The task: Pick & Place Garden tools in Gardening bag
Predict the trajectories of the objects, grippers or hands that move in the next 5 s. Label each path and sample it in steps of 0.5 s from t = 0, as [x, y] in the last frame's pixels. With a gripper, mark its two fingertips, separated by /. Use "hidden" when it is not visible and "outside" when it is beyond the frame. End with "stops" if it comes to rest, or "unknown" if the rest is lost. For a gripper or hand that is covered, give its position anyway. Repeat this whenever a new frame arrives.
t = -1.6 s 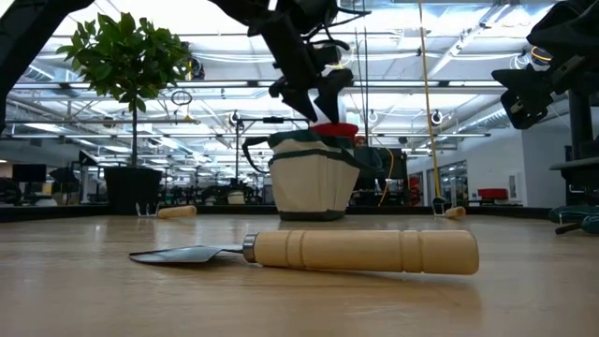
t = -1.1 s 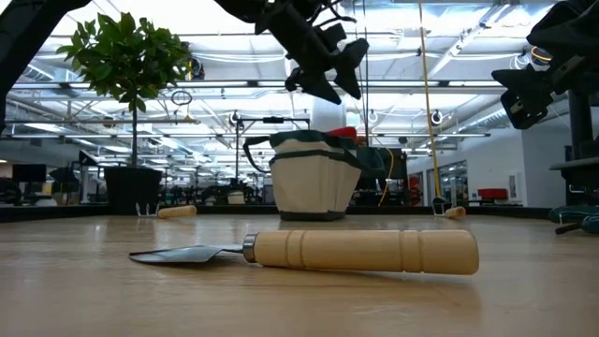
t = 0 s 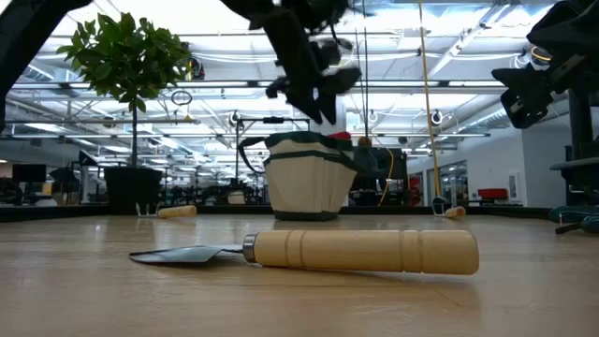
robot's left gripper: [324, 122]/[335, 122] [339, 109]/[350, 107] [323, 137]/[334, 137] [318, 73]/[329, 71] [210, 82]/[223, 83] [194, 92]/[196, 96] [158, 153]/[153, 159] [167, 176]/[161, 182] [195, 185]/[187, 190] [199, 193]/[190, 197] [195, 198]/[186, 202]

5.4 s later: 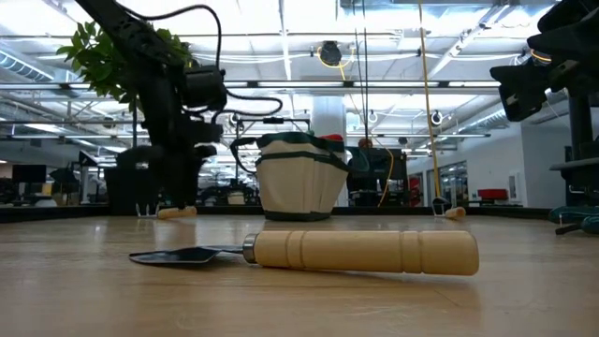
wooden-handled hand rake: [168, 212] [168, 213] [151, 213] [146, 178] [227, 82] [257, 76] [273, 92] [287, 106] [289, 113] [292, 126] [295, 136]
robot's left gripper: [197, 206]/[187, 210] [199, 227]/[190, 231] [191, 224]/[187, 225] [203, 171]/[202, 171] [258, 43]/[259, 37] [281, 33]/[284, 28] [298, 60]/[301, 56] [291, 74]/[295, 71] [299, 84]/[303, 81] [300, 88]/[306, 83] [301, 70]/[308, 64]

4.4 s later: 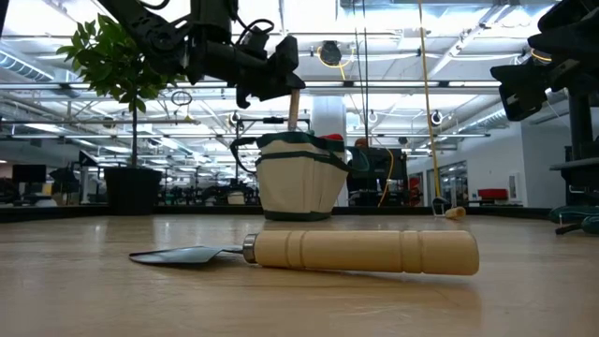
wooden-handled hand rake: [292, 124] [294, 134] [297, 143] [299, 151] stops
robot's left gripper: [300, 88]/[306, 83] [299, 76]/[306, 71] [326, 36]/[330, 27] [333, 10]/outside [279, 13]/[282, 1] [248, 10]/outside [208, 42]/[207, 28] [184, 56]/[182, 43] stops
robot's right gripper: [528, 53]/[497, 78] [528, 53]/[497, 78] [520, 57]/[492, 80] [519, 57]/[492, 81] [512, 60]/[487, 83] [466, 53]/[466, 79] [468, 45]/[466, 71] [456, 31]/[462, 50] [442, 58]/[447, 64] [452, 90]/[450, 88] [462, 107]/[451, 107]

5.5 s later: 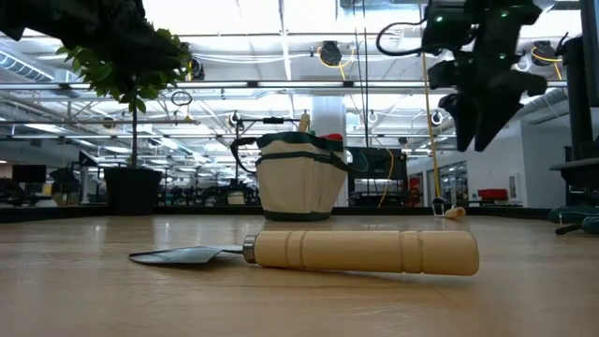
wooden-handled hand cultivator: [450, 212] [450, 212] [450, 212] [450, 212] [450, 212] [450, 212] [466, 213] [456, 200] [389, 114] [323, 61] [294, 84]
robot's right gripper: [474, 140]/[460, 141] [461, 152]/[440, 147] [465, 176]/[443, 174] [460, 174]/[439, 170] [462, 191]/[439, 186] [470, 199]/[446, 194] [473, 212]/[462, 210] [446, 190]/[441, 188] [376, 82]/[374, 86] [324, 17]/[323, 22] [307, 63]/[307, 65]

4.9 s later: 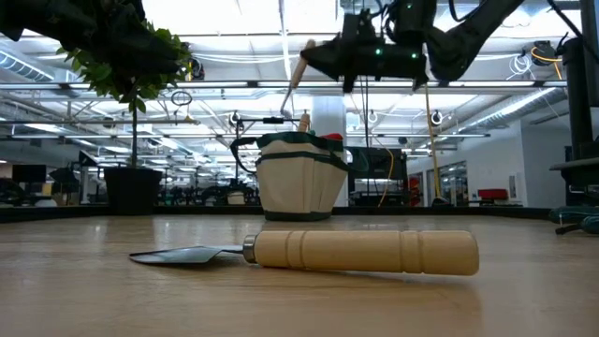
wooden-handled hand cultivator: [296, 80] [287, 101] [273, 110] [282, 136] [277, 156] stops
robot's right gripper: [308, 55]/[309, 57] [302, 74]/[303, 77] [289, 83]/[290, 85] [289, 108]/[290, 110] [287, 117]/[292, 120] [287, 95]/[293, 97] [361, 76]/[350, 80] [478, 76]/[452, 83] [567, 75]/[524, 87] outside/[568, 141] [586, 179]/[551, 179]

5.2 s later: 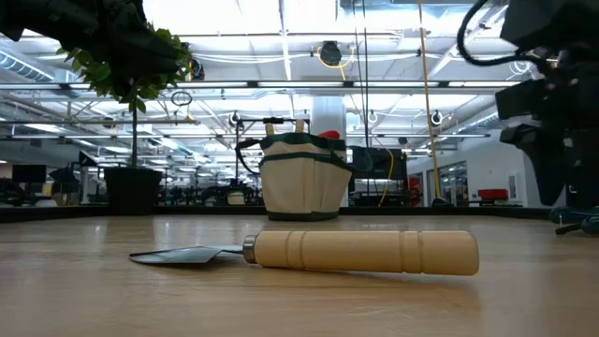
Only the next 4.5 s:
dark green pruning shears: [582, 220] [575, 221] [547, 206] [405, 62] [355, 11] [314, 10] [285, 47] [282, 97] [282, 112] [283, 122]
robot's right gripper: [576, 186]/[546, 185] [568, 211]/[545, 208] [517, 192]/[512, 192] [370, 40]/[369, 45] outside outside [292, 32]/[294, 34] [289, 74]/[291, 75] [292, 85]/[295, 86] [289, 93]/[294, 94]

